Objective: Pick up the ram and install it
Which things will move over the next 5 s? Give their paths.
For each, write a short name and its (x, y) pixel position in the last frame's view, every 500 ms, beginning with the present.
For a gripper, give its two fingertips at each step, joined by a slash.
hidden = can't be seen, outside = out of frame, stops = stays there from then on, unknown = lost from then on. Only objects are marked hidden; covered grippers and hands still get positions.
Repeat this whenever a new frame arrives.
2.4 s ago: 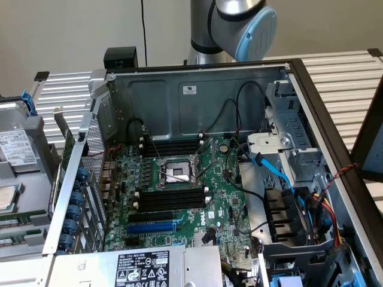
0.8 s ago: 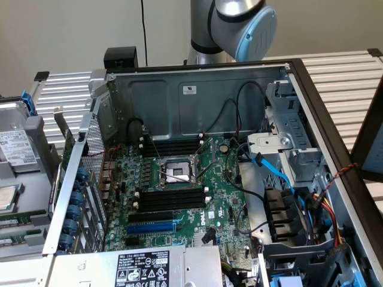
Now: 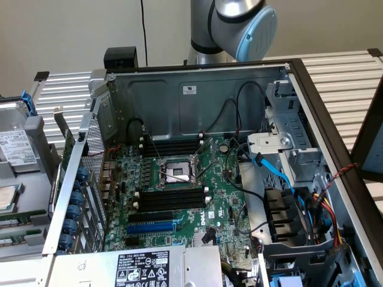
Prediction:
black two-finger gripper: outside outside outside outside outside outside outside (1, 226)/(5, 213) (2, 233)/(5, 221) (3, 236)/(6, 225) (4, 237)/(7, 227)

